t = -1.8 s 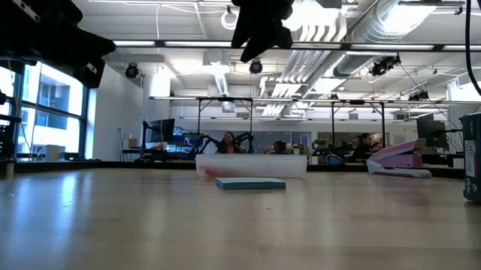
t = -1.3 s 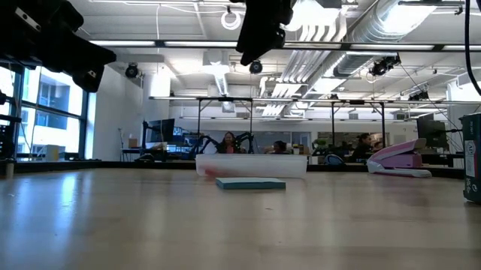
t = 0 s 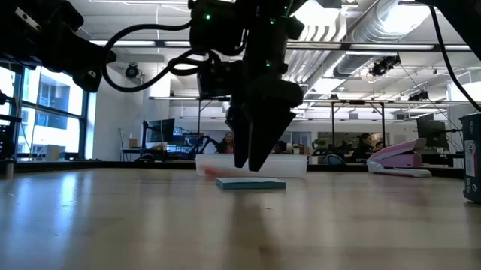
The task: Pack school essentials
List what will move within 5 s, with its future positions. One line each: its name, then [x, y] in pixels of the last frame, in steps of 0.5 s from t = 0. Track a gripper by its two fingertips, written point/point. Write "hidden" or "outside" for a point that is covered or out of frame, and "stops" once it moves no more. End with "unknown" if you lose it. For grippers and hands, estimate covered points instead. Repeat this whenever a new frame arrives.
teal sticky note pad: [250, 183] [250, 183] [249, 182] [239, 157] [224, 117] [224, 144] [226, 164] [228, 170] stops
robot's right gripper: [253, 169]/[239, 167] [244, 187]/[233, 182] [239, 192]/[236, 186] [215, 175]/[227, 176] [210, 115]/[226, 121] [225, 138]/[231, 138] [227, 139]/[235, 142] [238, 102]/[253, 110] [270, 94]/[283, 100] [317, 91]/[320, 89] [352, 74]/[339, 69]

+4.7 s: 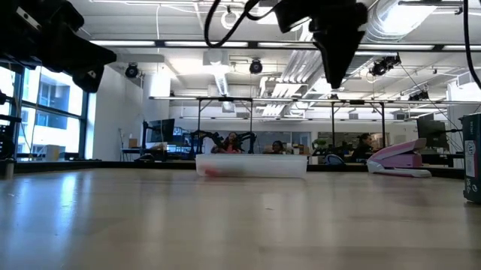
green and yellow crayon box: [475, 158] [475, 158] [475, 158] [475, 158] [475, 158] [475, 158] [474, 158] [446, 132] [350, 87] [238, 38] [194, 22]
robot's left gripper: [114, 57]/[114, 57] [116, 59]/[116, 59] [116, 59]/[116, 58] [116, 59]/[116, 58] [116, 59]/[116, 58] [116, 59]/[116, 59] [115, 59]/[115, 59] [116, 75]/[112, 63] [106, 71]/[99, 51] [102, 53]/[85, 20] [124, 47]/[113, 10]
robot's right gripper: [336, 89]/[332, 83] [352, 46]/[343, 46] [401, 51]/[394, 62] outside/[458, 79] outside outside outside outside [273, 27]/[280, 47] [204, 15]/[209, 30] [200, 11]/[203, 25]

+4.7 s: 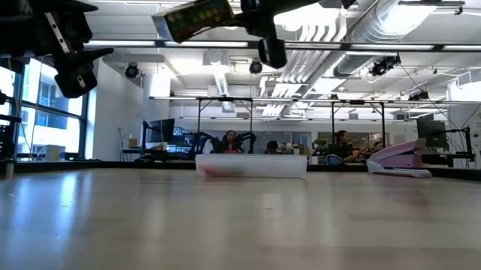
green and yellow crayon box: [193, 19] [196, 24] [200, 26] [204, 26] [206, 21] [210, 16] [219, 16] [217, 40] [215, 39] [213, 37] [212, 35]
robot's left gripper: [110, 50]/[95, 12] [135, 56]/[128, 20] [169, 51]/[167, 17] [193, 38]/[190, 0] [197, 25]/[196, 8] [196, 19]/[195, 2] [211, 28]/[211, 14] [214, 43]/[215, 32] [209, 42]/[210, 32] stops
robot's right gripper: [197, 8]/[201, 22] [204, 16]/[207, 29] [211, 23]/[213, 36] [214, 15]/[215, 28] [216, 10]/[217, 24] [220, 5]/[221, 29] outside/[246, 19] [270, 3]/[269, 23] [259, 25]/[259, 43] [242, 30]/[243, 48] [233, 24]/[233, 42]

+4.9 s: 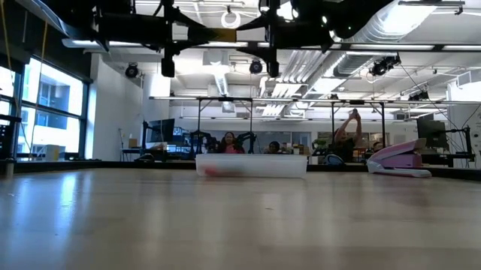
green and yellow crayon box: [212, 35] [213, 35] [213, 37] [213, 39] [213, 41] [213, 42] [230, 57] [250, 79] [258, 113] [251, 133] [243, 140]
robot's left gripper: [210, 41]/[210, 31] [210, 41]/[210, 30] [210, 41]/[211, 31] [210, 45]/[210, 34] [210, 45]/[210, 34] [210, 47]/[211, 28] [202, 55]/[204, 36] [198, 56]/[199, 38] stops
robot's right gripper: [235, 28]/[235, 46] [234, 25]/[234, 44] [237, 27]/[238, 46] [229, 28]/[231, 46] [228, 35]/[230, 45] [229, 36]/[230, 46] [240, 39]/[241, 48] [263, 72]/[266, 80] [266, 102]/[269, 109] [258, 121]/[263, 128] [245, 126]/[250, 134]

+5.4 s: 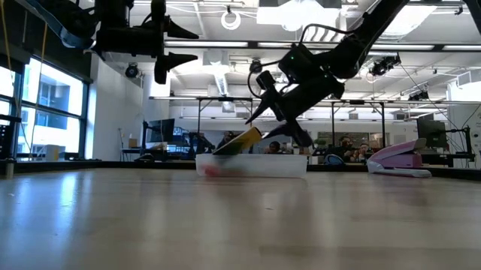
green and yellow crayon box: [236, 146] [241, 151] [243, 159] [243, 159] [243, 159] [243, 159] [242, 159] [236, 159] [238, 159] [246, 159] [252, 160]
translucent pencil box with blue lid: [251, 166] [251, 166] [251, 166] [251, 166] [251, 166] [251, 166] [250, 166] [244, 165] [247, 162] [256, 157] [262, 161]
robot's left gripper: [198, 56]/[199, 39] [198, 56]/[199, 39] [199, 73]/[200, 58] [186, 105]/[187, 95] [182, 143]/[191, 133] [182, 169]/[193, 161] [188, 174]/[200, 166] [189, 173]/[202, 164] [191, 171]/[205, 162] [202, 177]/[218, 167] [206, 174]/[222, 164]
robot's right gripper: [246, 123]/[255, 138] [263, 120]/[275, 134] [285, 115]/[296, 123] [295, 104]/[304, 112] [285, 110]/[293, 116] [273, 139]/[280, 146] [270, 153]/[277, 161] [269, 147]/[275, 156] [269, 131]/[274, 141] [270, 123]/[275, 133] [273, 114]/[278, 124]

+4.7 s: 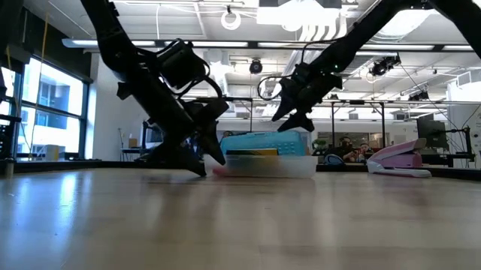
green and yellow crayon box: [252, 159] [253, 161] [253, 161] [253, 161] [253, 161] [251, 161] [243, 161] [236, 161] [234, 161] stops
translucent pencil box with blue lid: [262, 156] [262, 164] [262, 164] [262, 164] [262, 164] [261, 162] [257, 157] [254, 152] [253, 148] [253, 145] [252, 143]
robot's left gripper: [207, 174]/[223, 164] [205, 172]/[221, 164] [205, 173]/[221, 164] [204, 173]/[221, 164] [204, 173]/[221, 164] [208, 176]/[225, 167] [210, 175]/[227, 165] [211, 173]/[227, 163] [212, 168]/[227, 159] stops
robot's right gripper: [272, 120]/[277, 130] [273, 115]/[278, 126] [285, 131]/[292, 136] [300, 149]/[305, 152] [302, 156]/[305, 157] [302, 158]/[302, 158] [292, 142]/[292, 142] [288, 131]/[288, 131] [285, 122]/[285, 122] [281, 112]/[281, 112] [274, 112]/[275, 108]

